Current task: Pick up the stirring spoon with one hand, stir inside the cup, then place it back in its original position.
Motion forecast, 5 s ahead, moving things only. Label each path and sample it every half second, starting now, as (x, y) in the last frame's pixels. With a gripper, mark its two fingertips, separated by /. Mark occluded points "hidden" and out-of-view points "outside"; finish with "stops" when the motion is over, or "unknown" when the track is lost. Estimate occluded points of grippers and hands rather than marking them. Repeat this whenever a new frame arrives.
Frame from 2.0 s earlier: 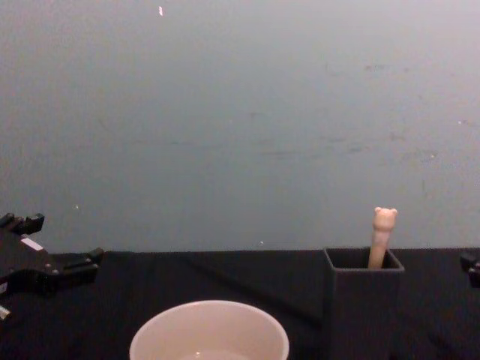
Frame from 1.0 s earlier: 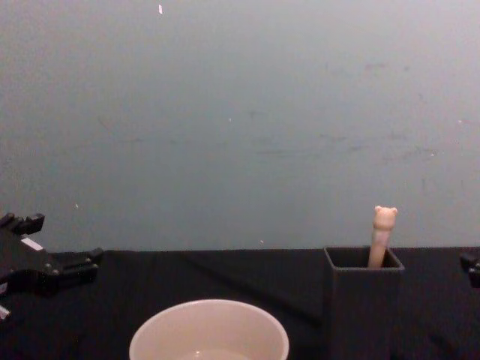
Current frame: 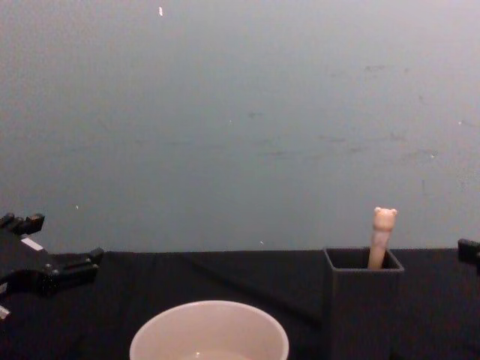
spoon with bear-shaped handle: (373, 285) (373, 285) (373, 285) (373, 285) (373, 285) (373, 285) (373, 285) (373, 285) (376, 283) (377, 280) (384, 262)
robot's right gripper: (466, 249)/outside (424, 251)/(467, 223) (381, 248)/(422, 223) (365, 242)/(406, 219) (360, 236)/(402, 215) (359, 240)/(400, 219) (361, 238)/(398, 219) (370, 232)/(389, 222) (377, 230)/(386, 225) (377, 229)/(387, 224) (386, 211)/(396, 208)

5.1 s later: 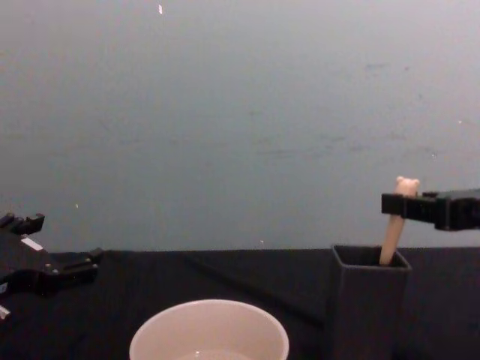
spoon with bear-shaped handle: (385, 258) (391, 206) (392, 153) (371, 136) (328, 168) (288, 208) (264, 244) (247, 277) (240, 282) (232, 286) (225, 290)
robot's right gripper: (389, 203)/(399, 201) (400, 146)/(411, 146) (411, 88)/(421, 89) (389, 70)/(399, 72) (337, 100)/(348, 102) (292, 140)/(304, 140) (260, 177)/(273, 175) (240, 212)/(252, 207) (238, 216)/(250, 212) (238, 216)/(251, 211) (217, 223)/(230, 218)

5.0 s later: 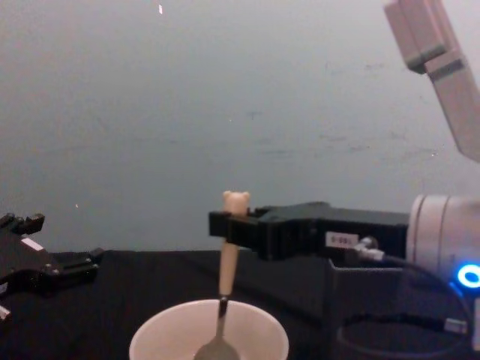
spoon with bear-shaped handle: (225, 290) (229, 292) (233, 293) (236, 294) (215, 318) (193, 323) (193, 303) (221, 292) (231, 303) (210, 301) (189, 293)
robot's right gripper: (217, 223)/(230, 218) (184, 241)/(198, 236) (199, 234)/(213, 229) (228, 232)/(241, 228) (216, 254)/(229, 248) (174, 265)/(188, 259) (177, 239)/(191, 234) (215, 227)/(228, 223) (237, 230)/(250, 226) (198, 242)/(212, 237) (170, 230)/(185, 226)

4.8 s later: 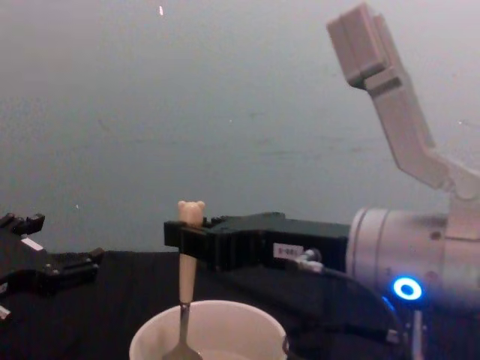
spoon with bear-shaped handle: (185, 296) (200, 289) (227, 290) (215, 309) (191, 311) (206, 295) (220, 280) (226, 266) (232, 252) (261, 209) (300, 163)
robot's right gripper: (174, 232)/(189, 228) (187, 228)/(201, 224) (223, 226)/(237, 222) (219, 244)/(232, 239) (175, 249)/(190, 244) (187, 231)/(201, 227) (226, 230)/(240, 227) (226, 228)/(240, 225) (224, 200)/(238, 199) (254, 140)/(267, 142) (305, 98)/(318, 101)

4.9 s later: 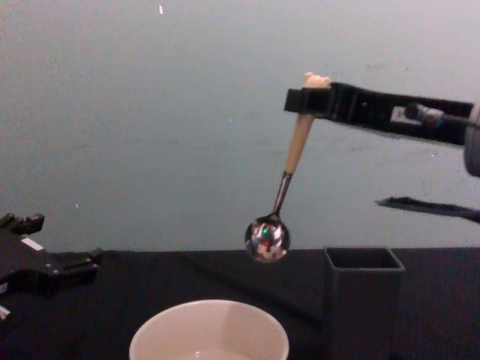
spoon with bear-shaped handle: (289, 168) (343, 144) (385, 155) (383, 186) (381, 211) (388, 235) (387, 251) (383, 266) (379, 277) stops
robot's right gripper: (295, 103)/(309, 106) (352, 80)/(365, 84) (396, 93)/(409, 98) (397, 125)/(411, 130) (391, 149)/(405, 153) (395, 174)/(409, 178) (394, 195)/(407, 198) (384, 212)/(398, 215) (379, 222)/(393, 225) stops

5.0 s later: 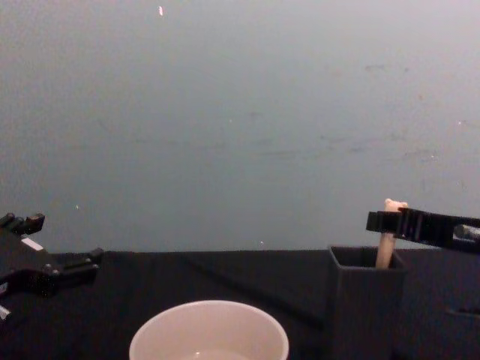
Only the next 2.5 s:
spoon with bear-shaped handle: (380, 279) (374, 288) stops
robot's right gripper: (377, 224)/(392, 227) (361, 220)/(403, 228) (365, 183)/(423, 196) (425, 140)/outside (422, 241)/outside (421, 246)/outside

